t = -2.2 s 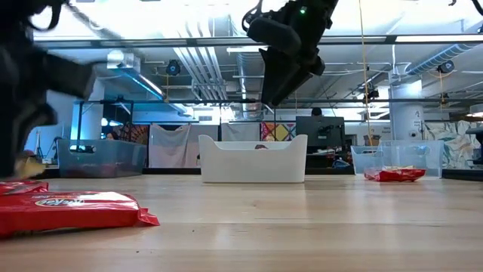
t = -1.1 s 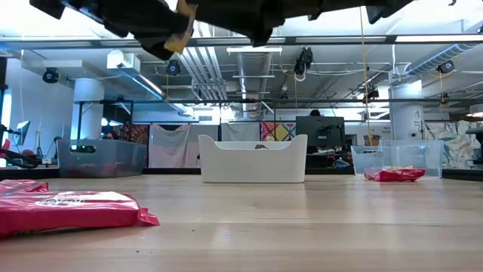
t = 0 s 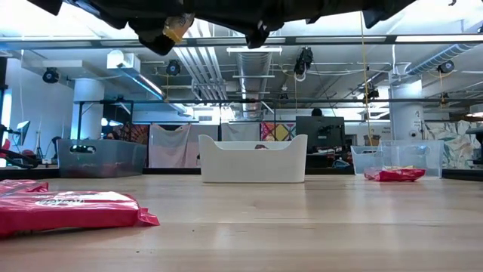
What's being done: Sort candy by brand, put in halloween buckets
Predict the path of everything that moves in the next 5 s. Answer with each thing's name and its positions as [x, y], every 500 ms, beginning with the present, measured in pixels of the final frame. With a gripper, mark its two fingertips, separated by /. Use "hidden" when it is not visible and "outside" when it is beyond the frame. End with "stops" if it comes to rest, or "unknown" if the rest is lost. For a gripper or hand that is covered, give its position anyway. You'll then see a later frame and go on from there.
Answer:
small yellow wrapped candy: [177, 27] [249, 69] [357, 112] [384, 126] hidden hidden hidden hidden hidden [388, 171] [388, 171]
red KitKat bar: [398, 175] [398, 175] [398, 175] [398, 175] [398, 175] [398, 175] [398, 175] [398, 176] [396, 171] [336, 107] [269, 51]
robot's left gripper: [192, 23]/[185, 15] [184, 67]/[181, 64] [179, 58]/[178, 54] [180, 68]/[180, 65] [180, 68]/[179, 66] [174, 72]/[168, 66] [173, 71]/[166, 65] [176, 67]/[170, 59] [179, 63]/[173, 55] [183, 50]/[174, 39] [226, 9]/outside
robot's right gripper: [186, 1]/[186, 3] [248, 63]/[249, 63] [358, 111]/[360, 110] [379, 121]/[381, 120] [375, 126]/[384, 121] [343, 140]/[353, 138] [407, 160]/[410, 155] [412, 173]/[413, 167] [408, 177]/[408, 177] [352, 131]/[352, 131] [271, 53]/[271, 53]

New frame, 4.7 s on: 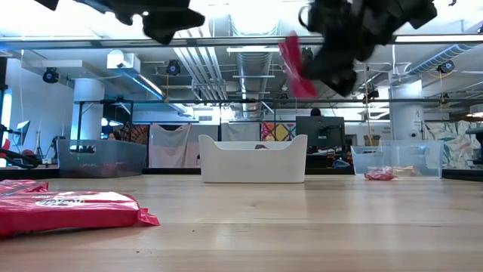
red KitKat bar: [297, 66] [250, 41] [233, 36] [209, 41] [150, 88] [115, 116] hidden hidden hidden hidden hidden
robot's left gripper: [200, 21]/[188, 7] [233, 18]/[225, 5] [226, 3]/outside [219, 21]/[218, 20] [158, 89]/[159, 89] [108, 117]/[109, 118] [106, 123]/[114, 128] [135, 99]/[141, 100] [137, 63]/[132, 58] [142, 71]/[138, 68] [145, 73]/[141, 71]
robot's right gripper: [305, 81]/[305, 81] [256, 53]/[255, 53] [225, 34]/[225, 34] [234, 47]/[233, 58] [257, 58]/[262, 69] [256, 71]/[261, 81] [261, 79]/[267, 90] [371, 131]/[380, 137] outside outside outside

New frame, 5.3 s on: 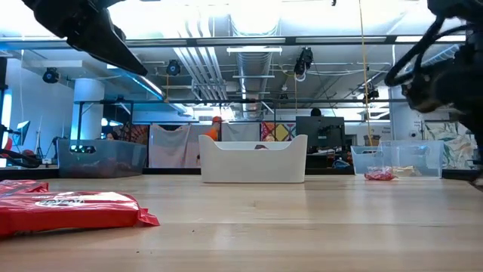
small brown candy bar: [479, 182] [314, 74] hidden hidden hidden hidden hidden hidden hidden hidden hidden
red KitKat bar: [17, 189] [17, 189] [17, 189] [17, 189] [17, 189] [17, 189] [15, 189] [14, 186] [43, 154] [128, 91] [116, 112]
robot's left gripper: [145, 73]/[141, 70] [150, 65]/[147, 61] [133, 68]/[120, 59] [117, 71]/[98, 58] [75, 79]/[41, 63] [44, 122]/outside [38, 176]/outside [24, 209]/outside [64, 162]/[48, 163] [137, 92]/[137, 93] [113, 116]/[116, 117]
robot's right gripper: outside [302, 67]/[303, 68] [249, 89]/[251, 90] [229, 104]/[239, 108] [251, 95]/[261, 98] [278, 95]/[289, 99] stops

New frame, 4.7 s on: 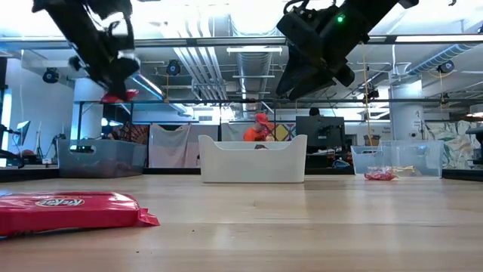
red KitKat bar: [119, 97] [113, 122] hidden hidden hidden hidden hidden hidden hidden hidden hidden
robot's left gripper: [124, 97]/[127, 98] [113, 120]/[119, 122] [113, 121]/[125, 124] [143, 104]/[151, 103] [132, 92]/[131, 86] [145, 82]/[144, 78] [146, 82]/[144, 78] [147, 80]/[147, 77] [148, 79]/[148, 76] stops
robot's right gripper: [279, 93]/[289, 98] [278, 92]/[289, 97] [278, 92]/[288, 97] [278, 92]/[288, 97] [292, 104]/[303, 111] [369, 142]/[382, 138] [373, 172]/[386, 170] [372, 171]/[385, 169] [372, 179]/[384, 178] [371, 174]/[389, 171] [371, 183]/[387, 179]

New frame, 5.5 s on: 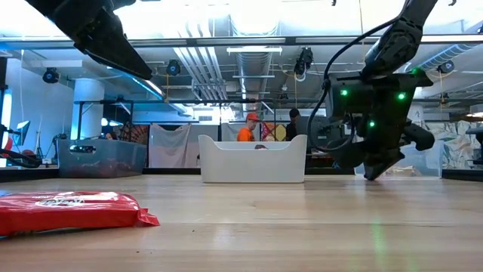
small pink wrapped candy: [374, 175] [380, 165] [386, 156] [389, 162] [389, 172] stops
red KitKat bar: [69, 212] [69, 212] [69, 212] [69, 212] [69, 212] [68, 212] [73, 206] [84, 200] [101, 193] [127, 149] [134, 104]
robot's left gripper: [150, 76]/[149, 74] [151, 77]/[150, 74] [156, 86]/[156, 84] [146, 96]/[138, 91] [77, 117]/[21, 79] [105, 183]/[52, 160] [110, 200]/[79, 193] [113, 165]/[88, 159] [118, 204]/[99, 207] [114, 184]/[112, 185] [149, 93]/[149, 93]
robot's right gripper: [373, 182]/[374, 182] [351, 136]/[351, 136] [383, 134]/[384, 134] [376, 138]/[387, 136] [345, 130]/[361, 131] [343, 127]/[360, 127] stops

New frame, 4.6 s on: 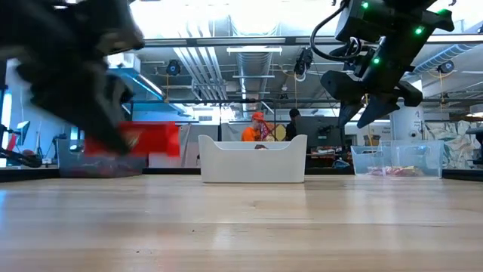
red KitKat bar: [132, 139] [135, 95] [112, 119] hidden hidden hidden hidden hidden hidden hidden hidden
robot's left gripper: [127, 158]/[125, 158] [138, 98]/[138, 98] [112, 120]/[114, 121] [106, 121]/[118, 125] [144, 43]/[140, 32] [114, 29]/[111, 20] [117, 36]/[116, 32] [124, 74]/[124, 73] stops
robot's right gripper: [341, 126]/[358, 126] [341, 126]/[358, 126] [340, 125]/[357, 126] [341, 126]/[357, 125] [341, 87]/[351, 85] [327, 4]/[328, 14] [353, 30]/[350, 38] [380, 24]/[371, 33] stops

